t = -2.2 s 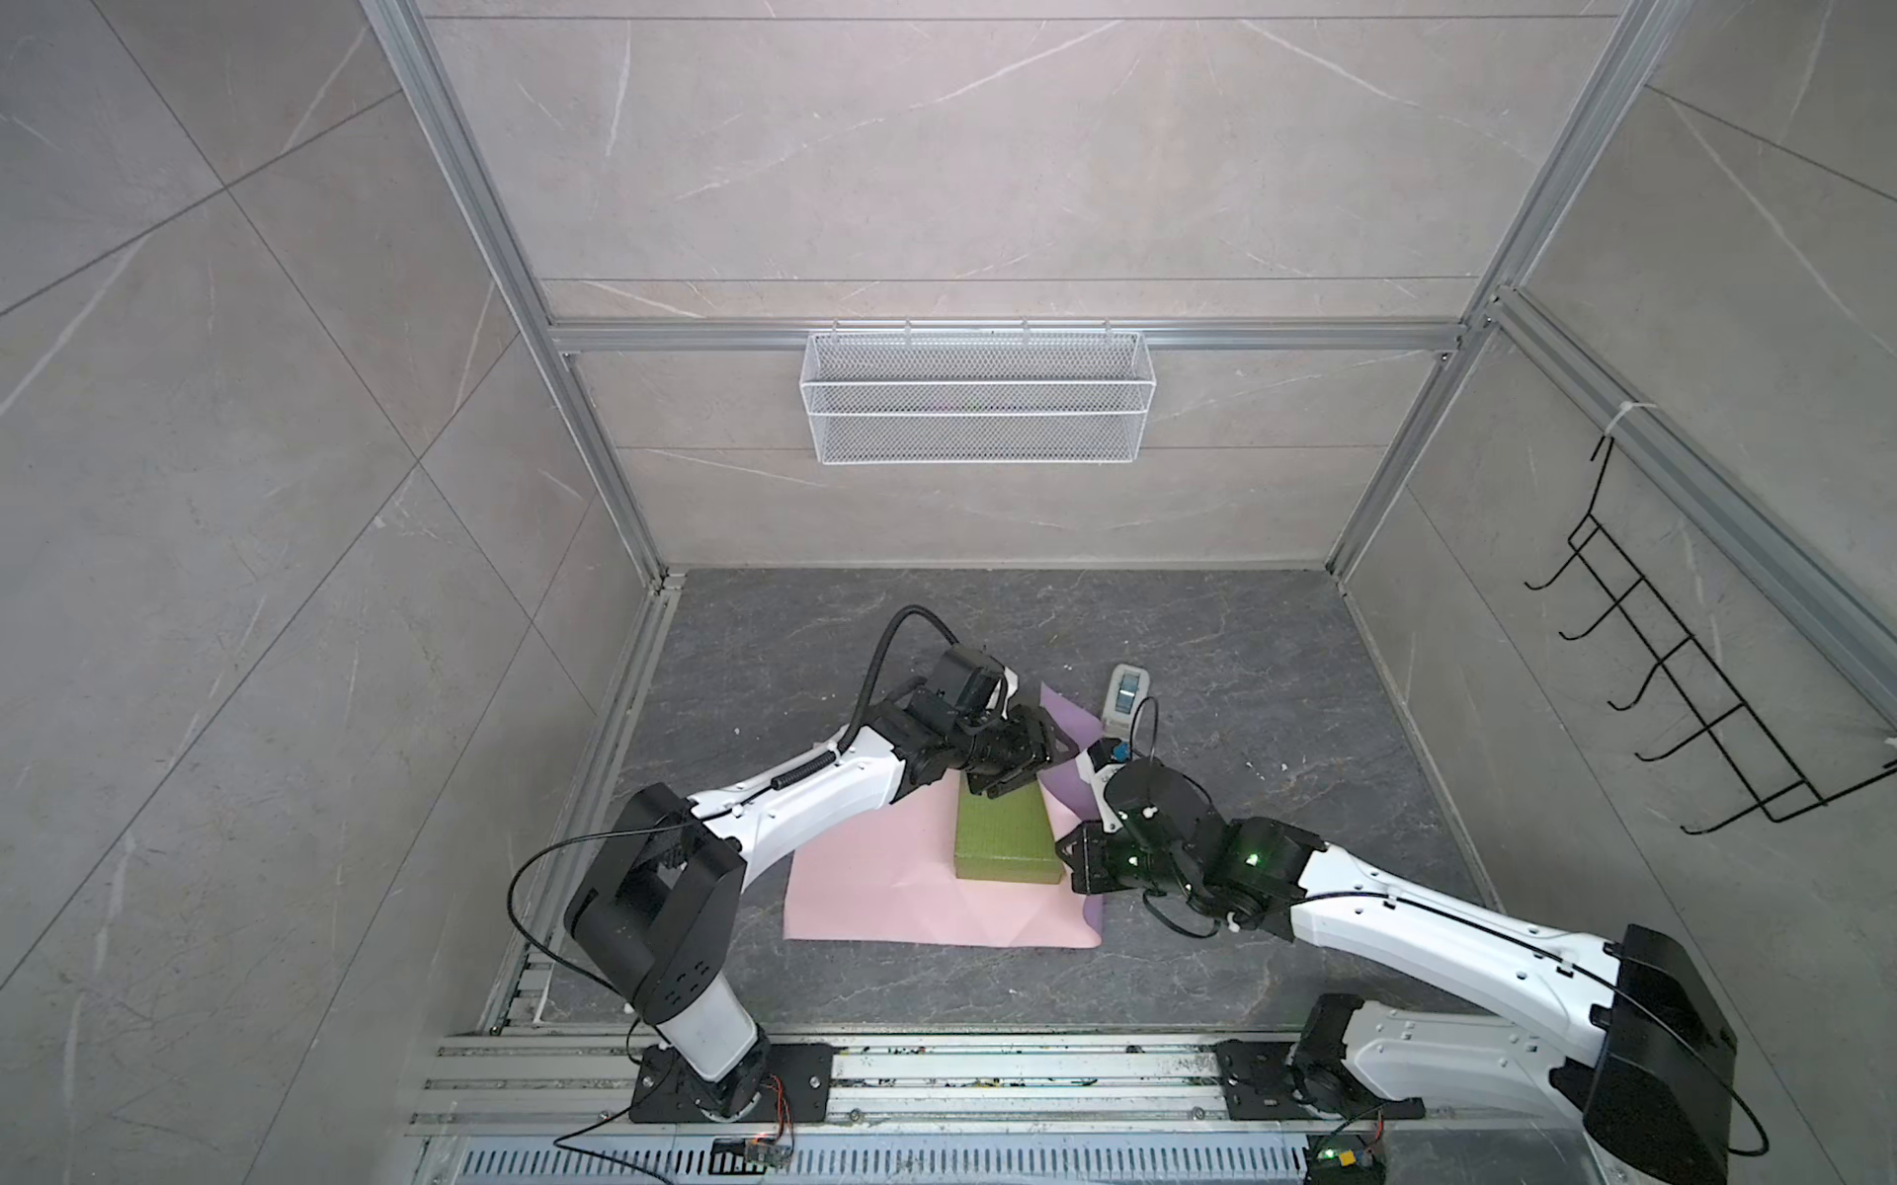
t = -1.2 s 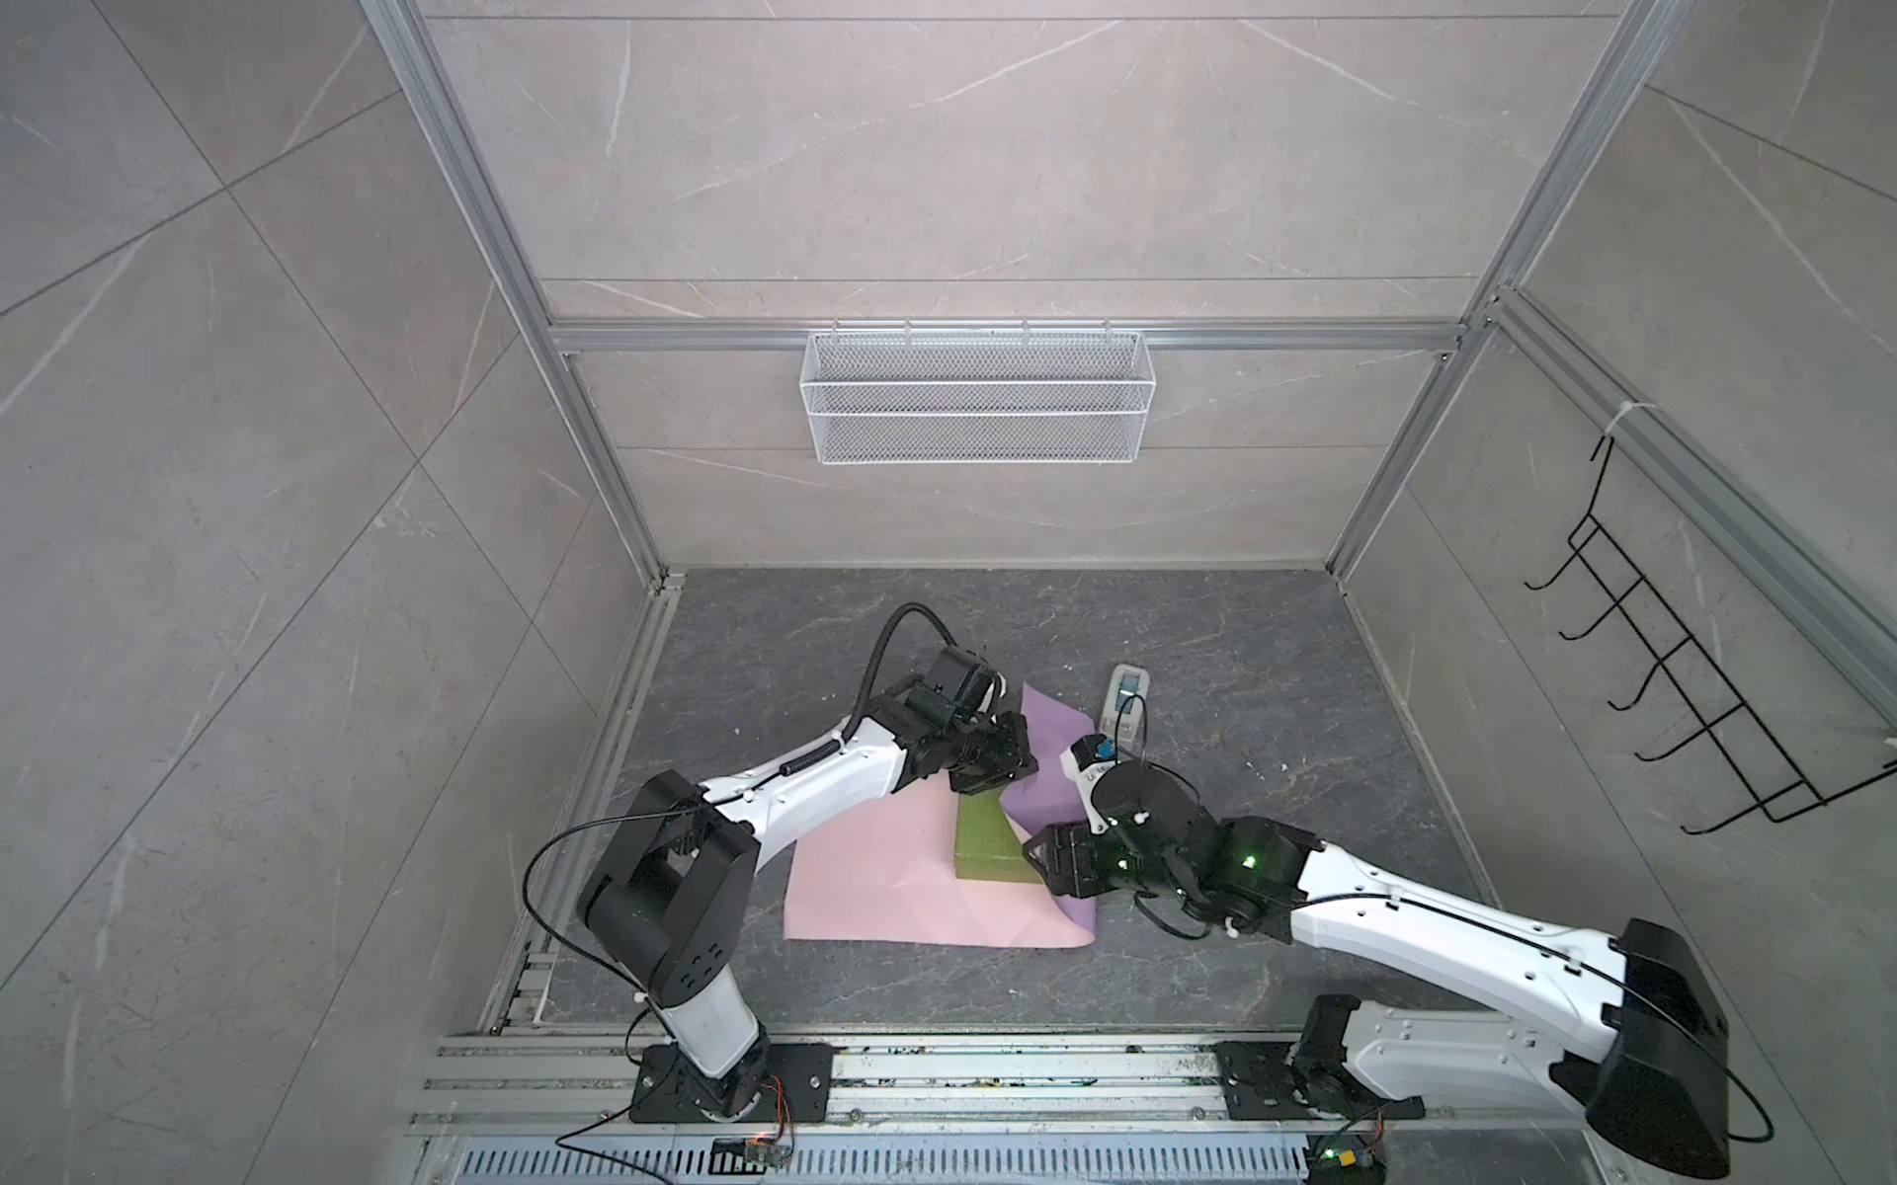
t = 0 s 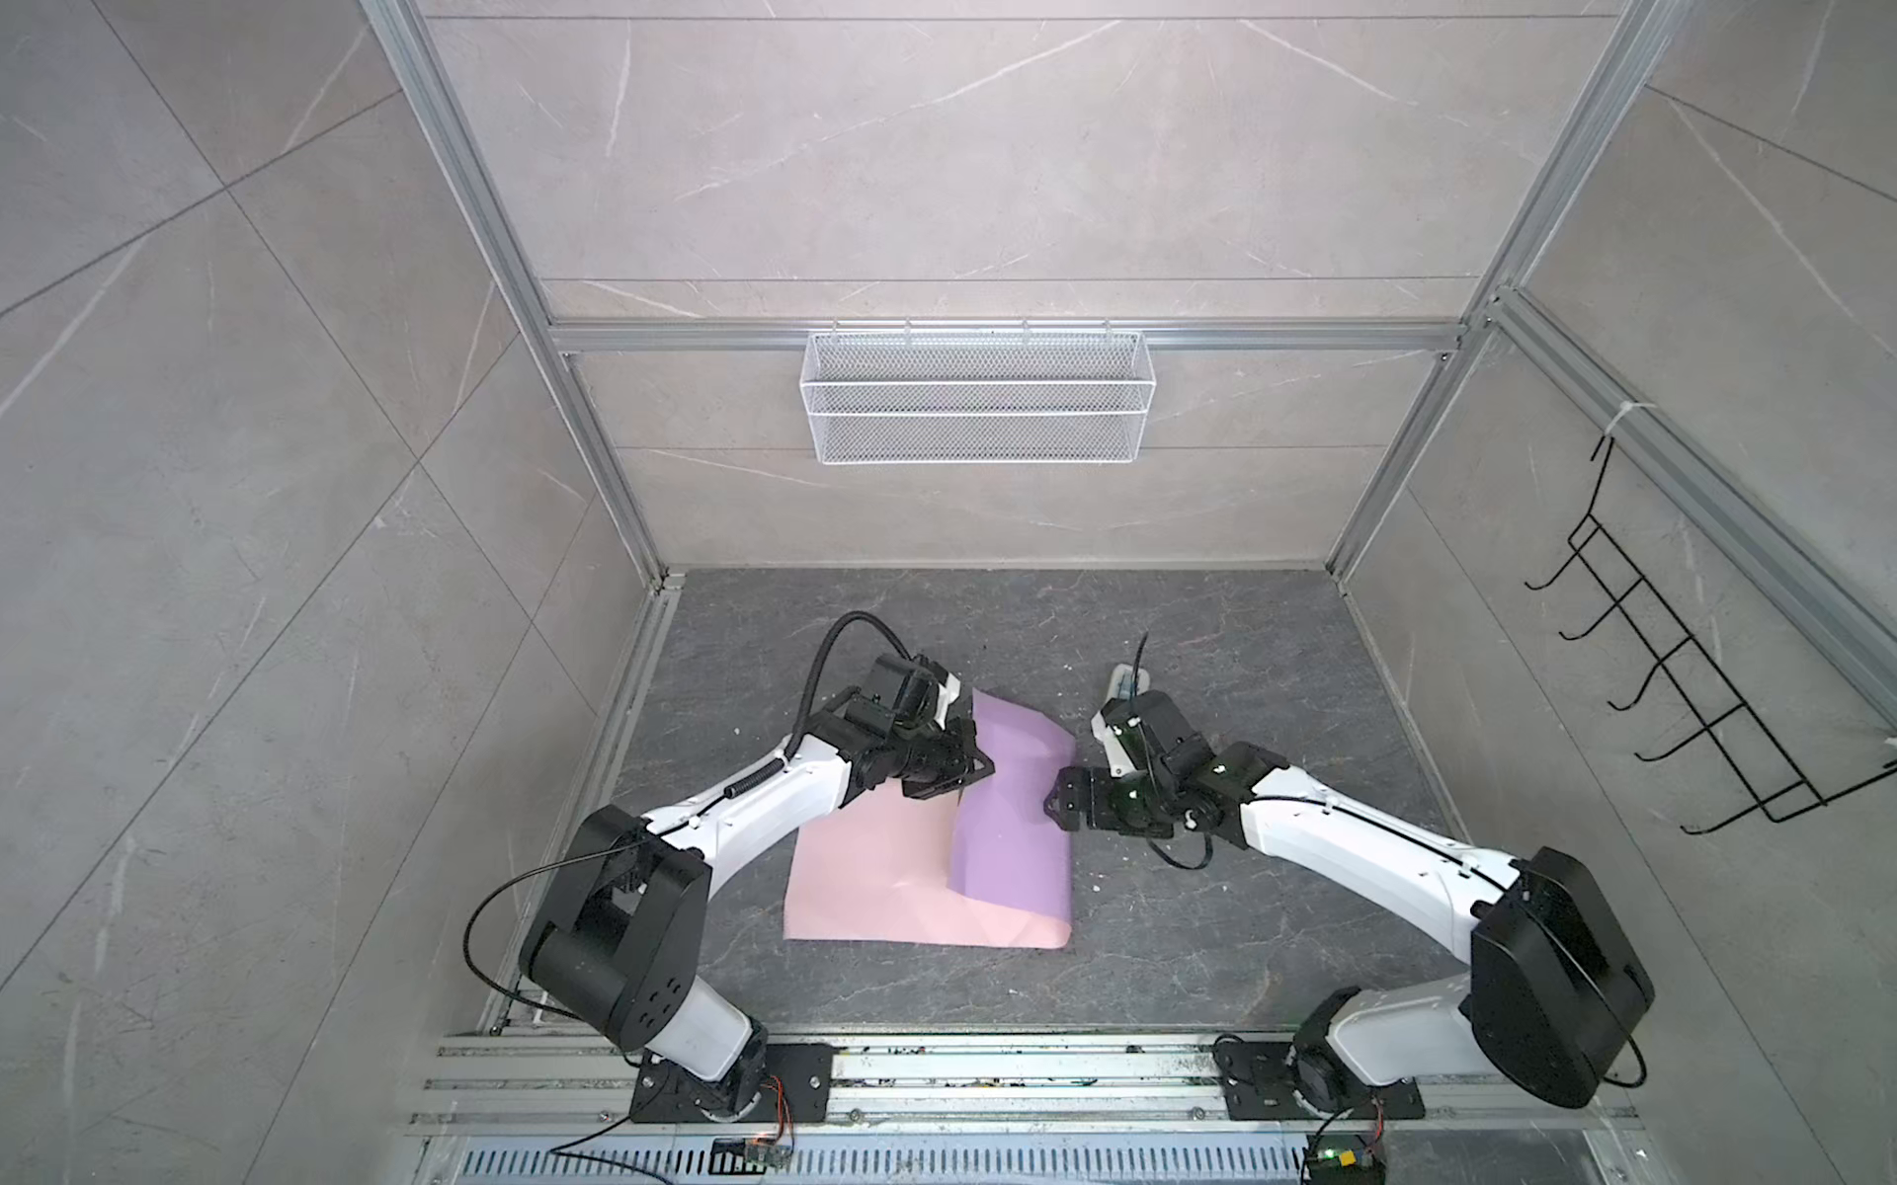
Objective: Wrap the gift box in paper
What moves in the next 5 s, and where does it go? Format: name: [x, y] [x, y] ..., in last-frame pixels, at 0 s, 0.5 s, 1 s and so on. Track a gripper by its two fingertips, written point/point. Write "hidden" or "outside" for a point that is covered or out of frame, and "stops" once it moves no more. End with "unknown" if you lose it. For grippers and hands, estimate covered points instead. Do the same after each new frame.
right gripper: [1043, 803]/[1061, 827] [1026, 800]/[1046, 821] [1023, 803]/[1043, 824] [1021, 803]/[1041, 824] [1020, 802]/[1041, 823] [1022, 800]/[1043, 821] [1013, 764]/[1036, 780] [1006, 729]/[1027, 744] [1011, 750]/[1032, 766] [1019, 784]/[1040, 801] [1025, 812]/[1046, 829]

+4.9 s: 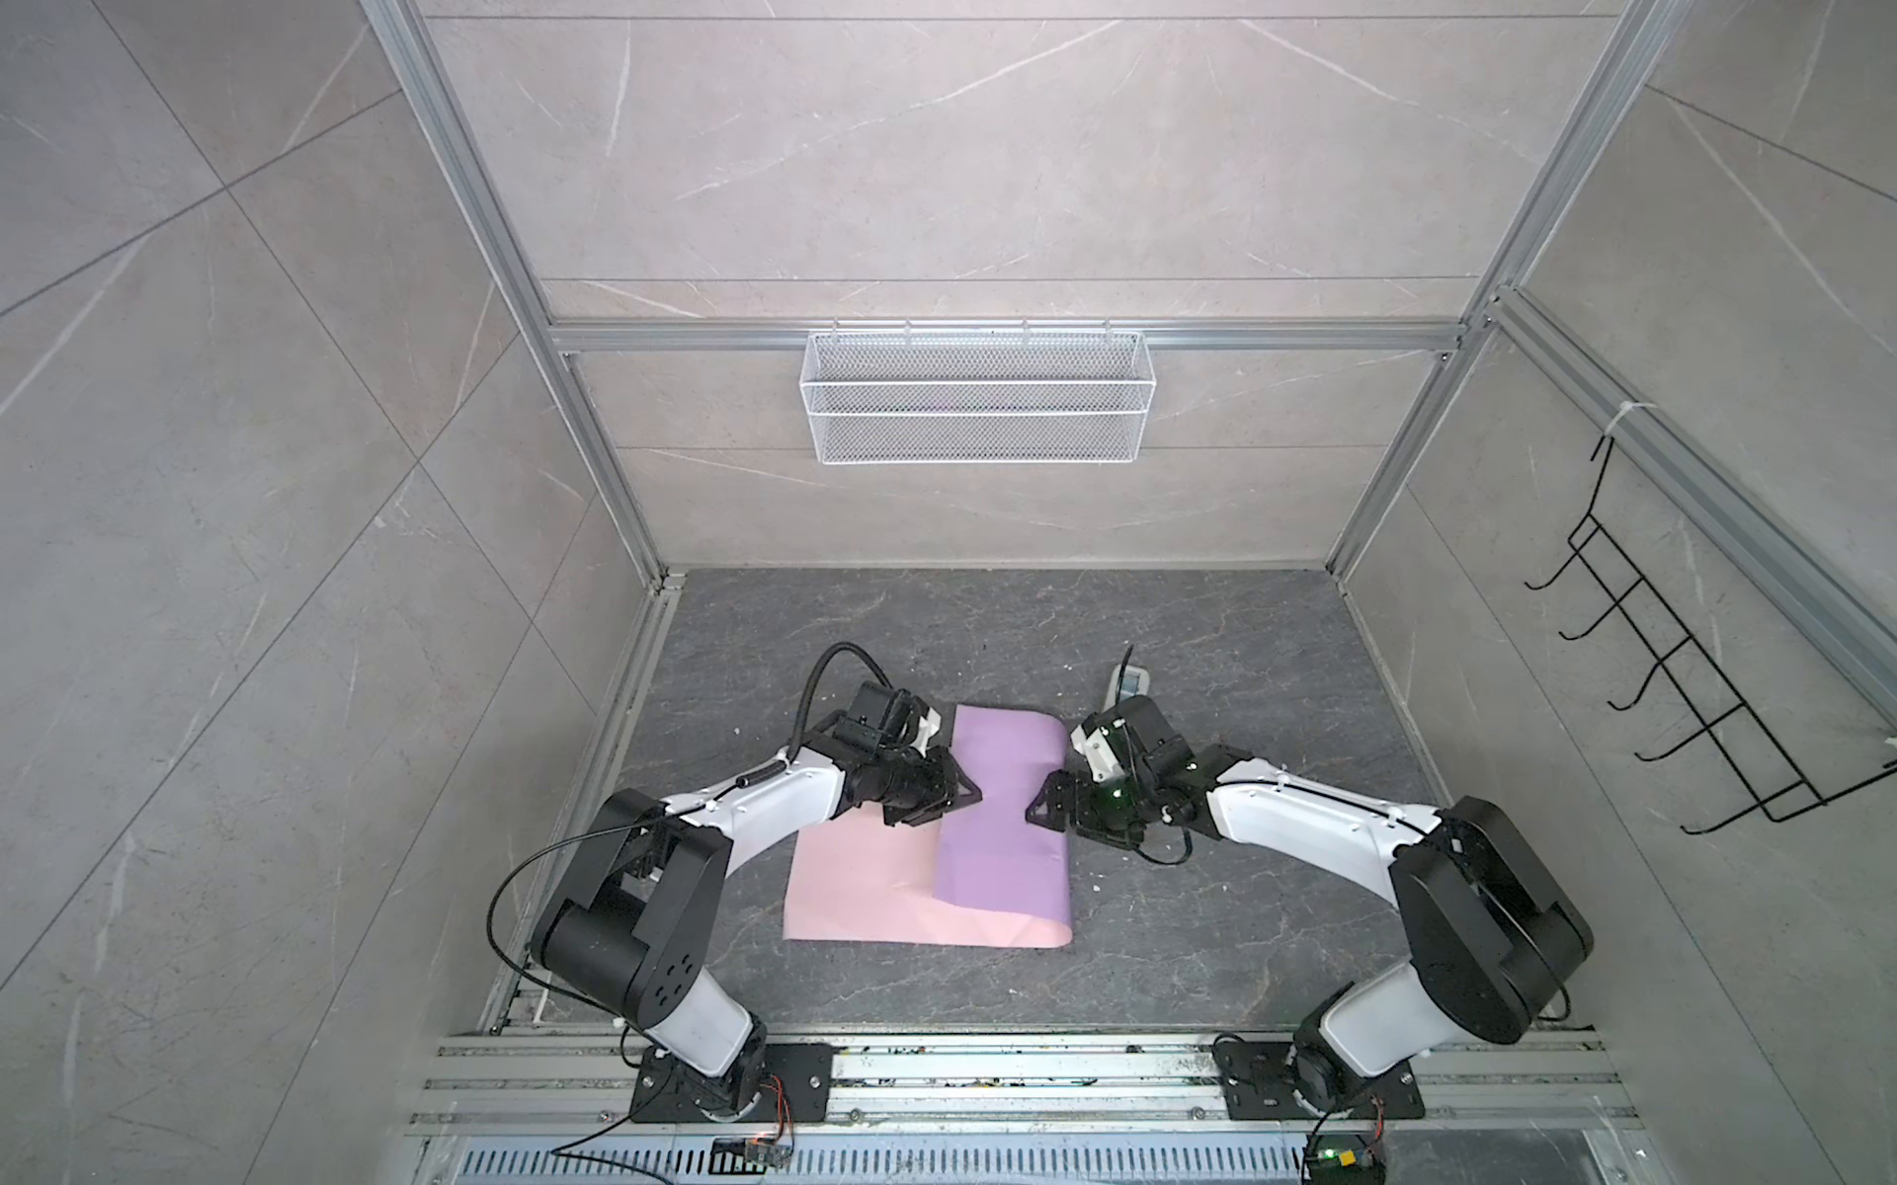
left gripper: [975, 800]/[981, 794] [975, 802]/[984, 794] [968, 796]/[975, 787] [958, 788]/[965, 779] [954, 787]/[960, 778] [952, 790]/[958, 782] [952, 791]/[957, 782] [948, 792]/[959, 781] stops

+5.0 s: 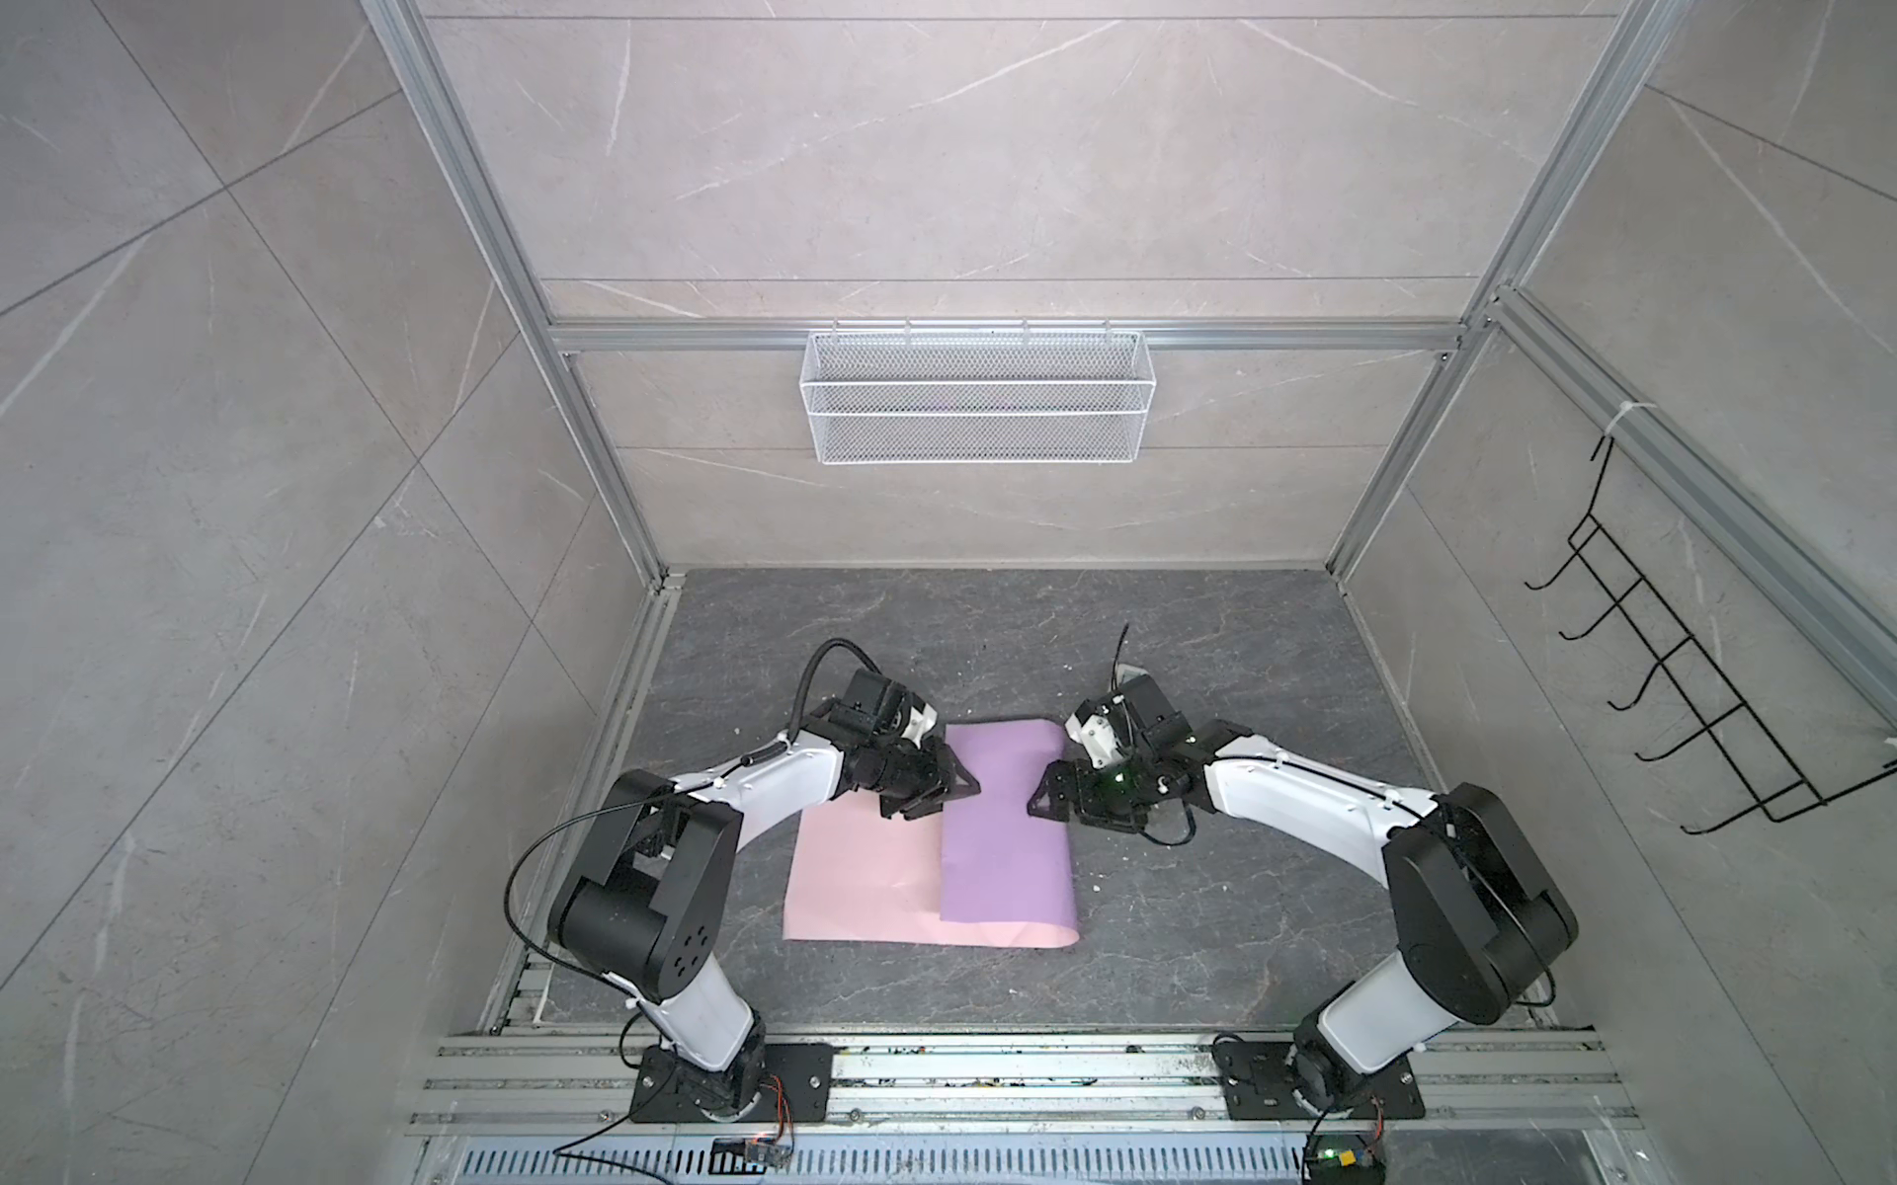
pink and purple wrapping paper: [940, 838] [940, 838] [940, 838] [940, 838] [945, 844] [969, 844] stops
left gripper: [945, 806]/[981, 788] [943, 806]/[979, 784] [945, 815]/[987, 788] [945, 827]/[981, 809] [948, 829]/[984, 812] [974, 832]/[1007, 814] [984, 832]/[1017, 815] stops
right gripper: [1026, 806]/[1046, 821] [1023, 806]/[1044, 818] [1023, 806]/[1043, 818] [1023, 806]/[1043, 818] [1040, 791]/[1058, 803] [1068, 791]/[1088, 803] [1069, 816]/[1090, 827] stops

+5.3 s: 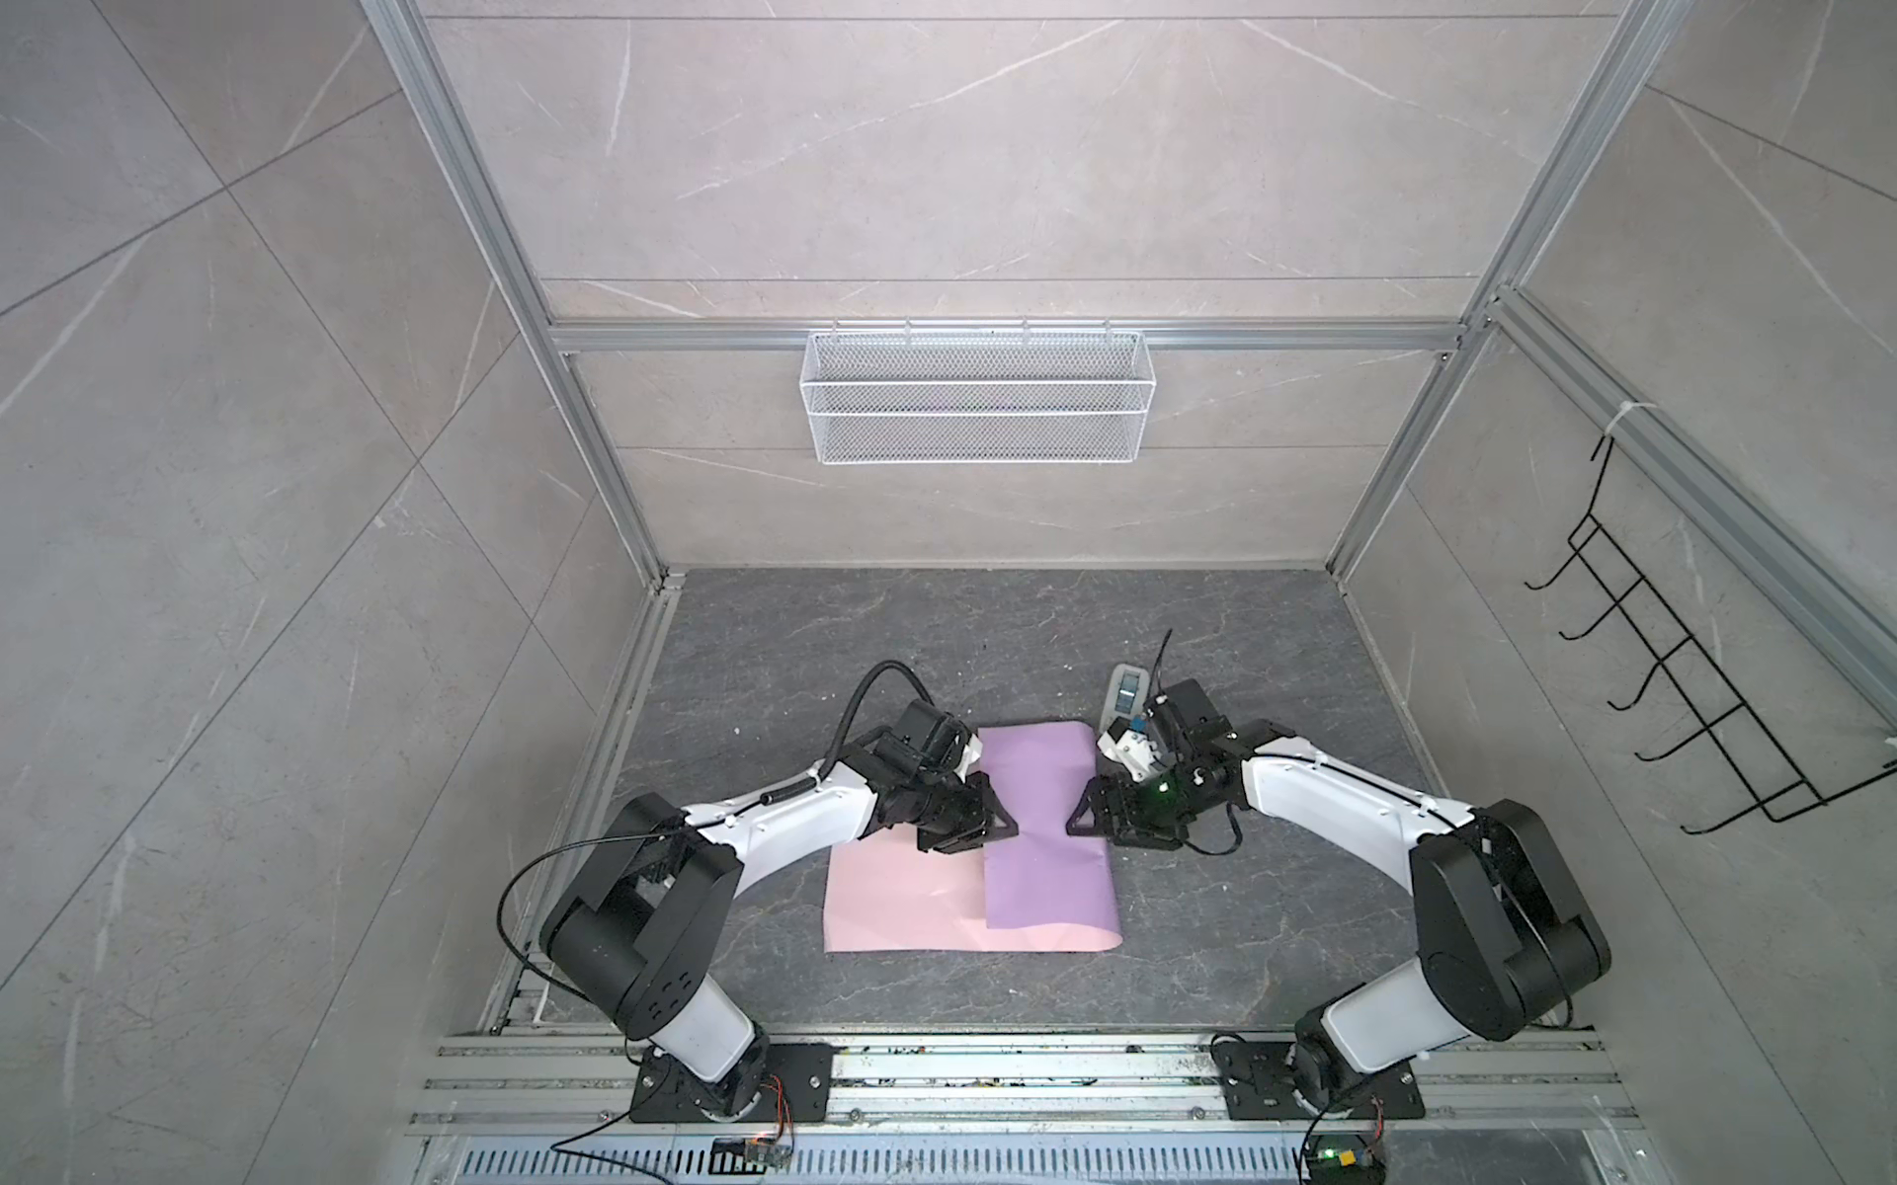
left gripper: [987, 844]/[1020, 829] [985, 843]/[1021, 826] [982, 842]/[1022, 823] [981, 840]/[1022, 819] [987, 832]/[1024, 815] [987, 832]/[1023, 815] [981, 832]/[1016, 813] [926, 831]/[952, 809] [872, 856]/[888, 836] [870, 856]/[887, 840] [874, 820]/[890, 806]

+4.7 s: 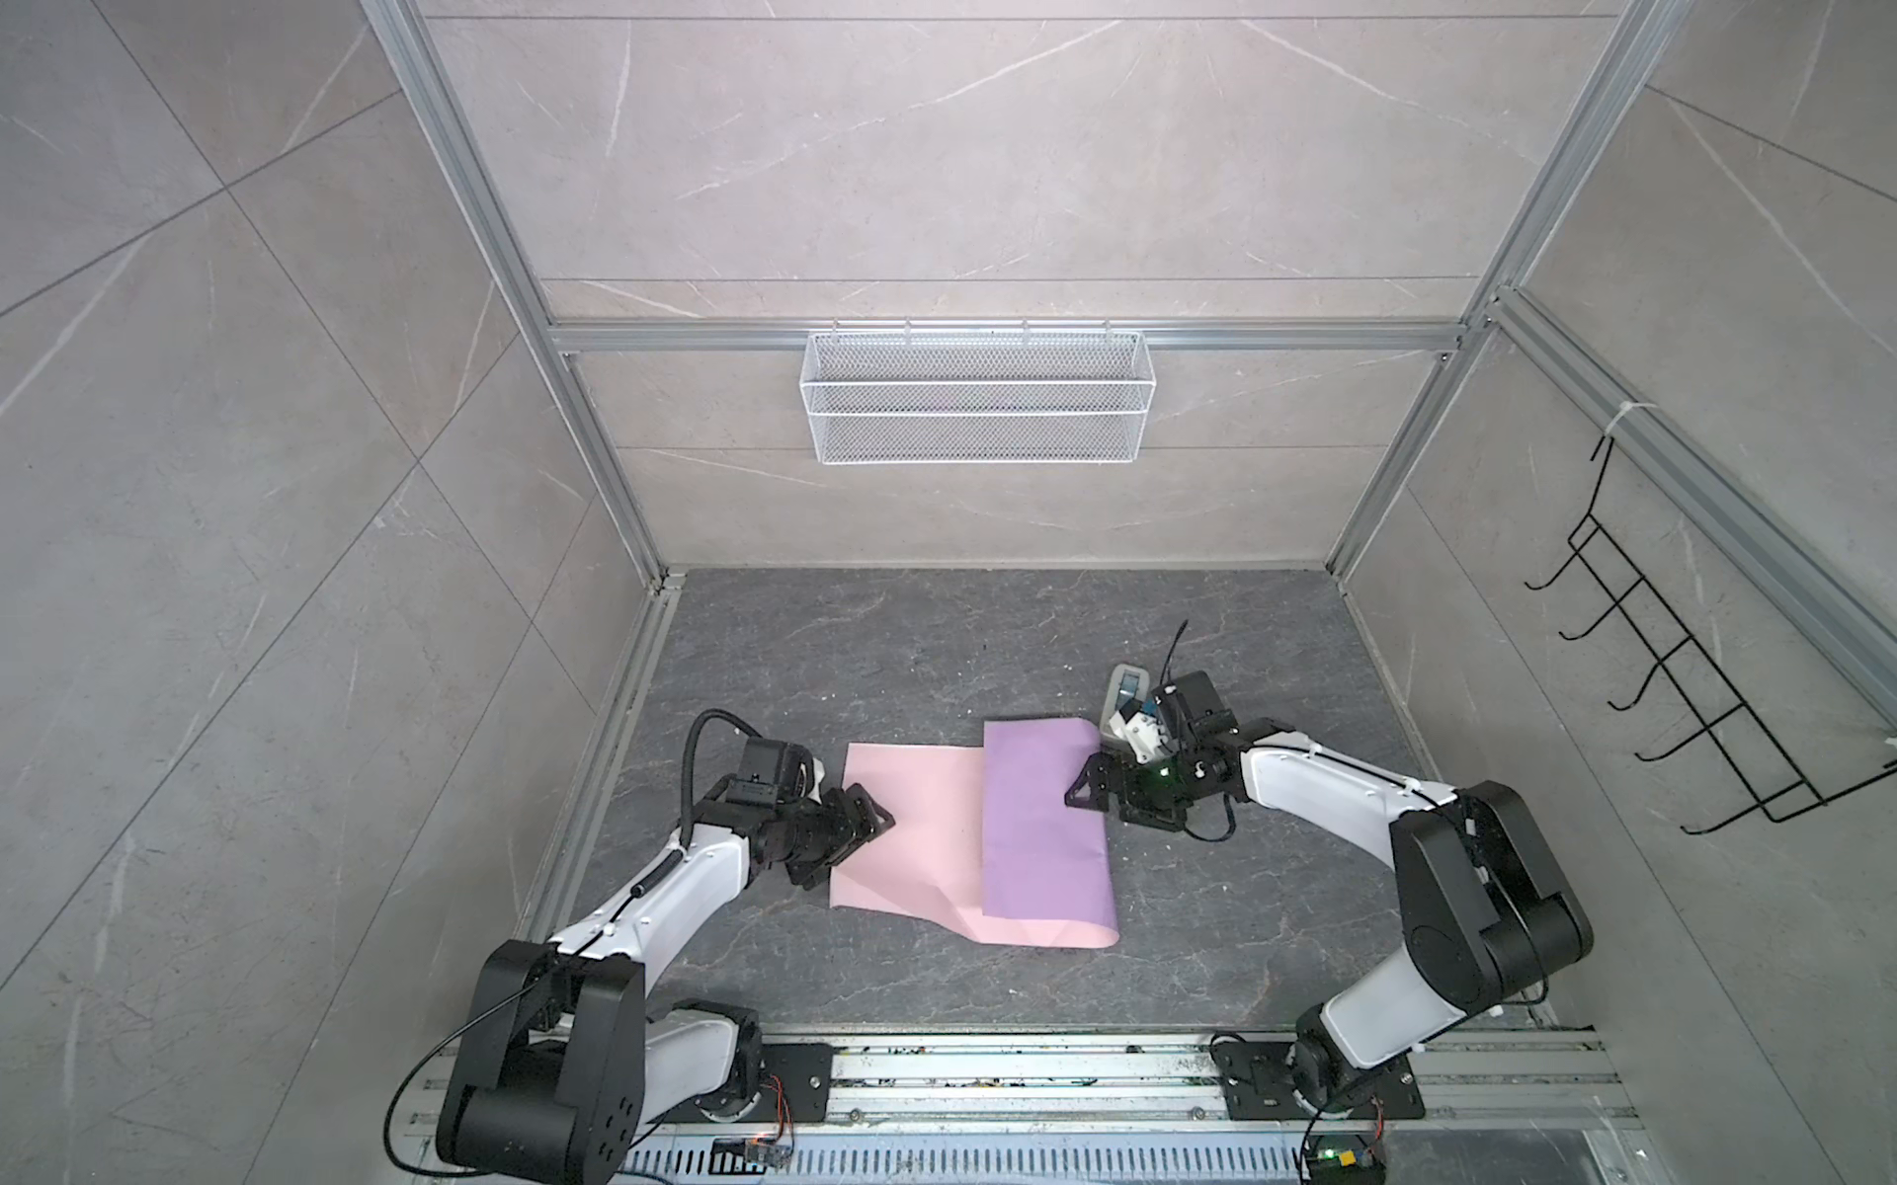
pink and purple wrapping paper: [981, 832] [981, 832] [987, 829] [985, 829] [987, 829] [987, 827] [1011, 829] [1011, 835] [1001, 835] [1011, 835] [1022, 835]
left gripper: [877, 835]/[895, 821] [871, 806]/[886, 794] [871, 809]/[880, 800] [865, 811]/[874, 802] [860, 813]/[868, 804] [863, 806]/[868, 797] [913, 794]/[919, 785] [931, 806]/[937, 797] [923, 811]/[932, 802] [945, 810]/[954, 801] [980, 811]/[990, 803]

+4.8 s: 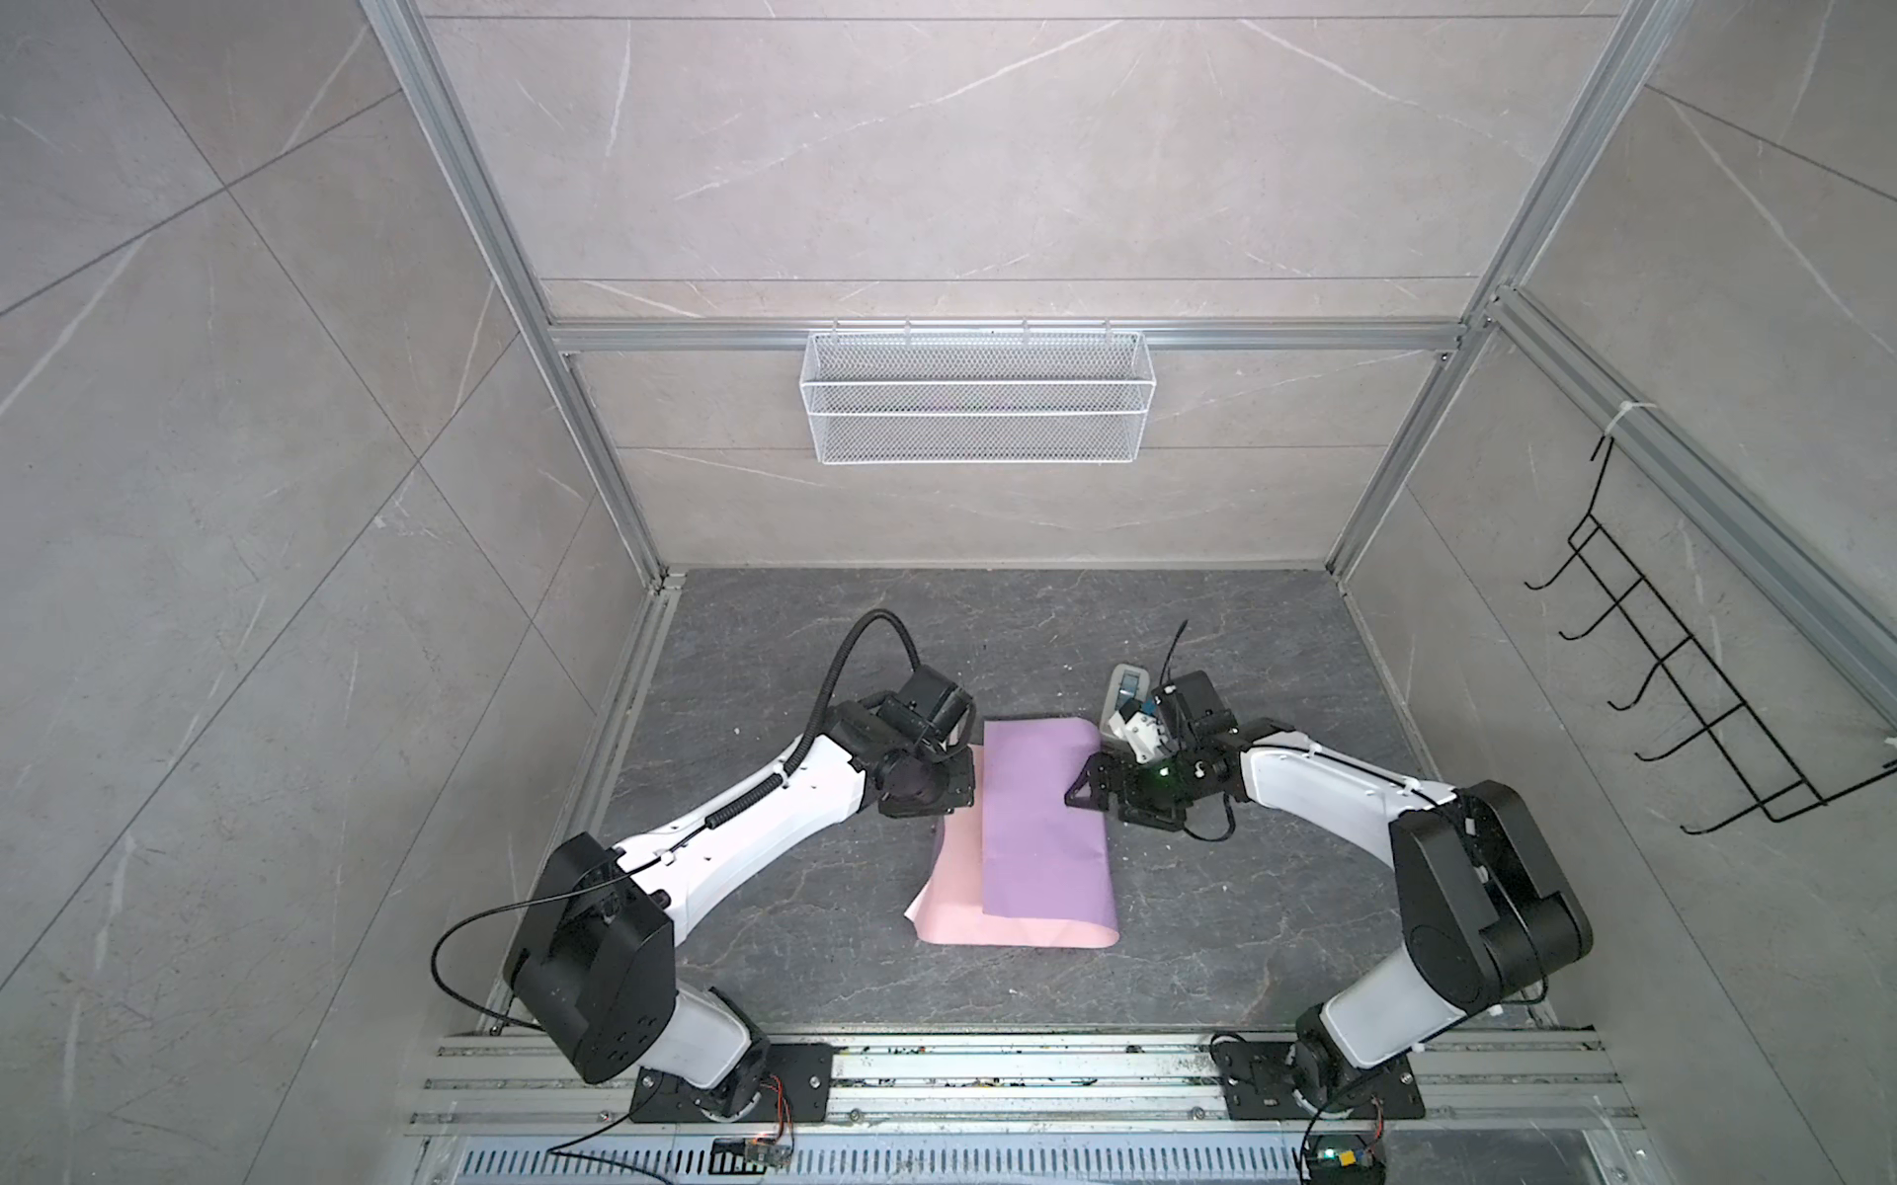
left gripper: [963, 809]/[972, 800] [1005, 815]/[1017, 809] [1026, 818]/[1037, 812] [1034, 821]/[1046, 815] [1046, 812]/[1058, 806] [1049, 812]/[1061, 806] [1045, 816]/[1057, 810] [1043, 818]/[1055, 812] [1055, 806]/[1067, 800] [1069, 801]/[1081, 795] [1073, 800]/[1085, 794]

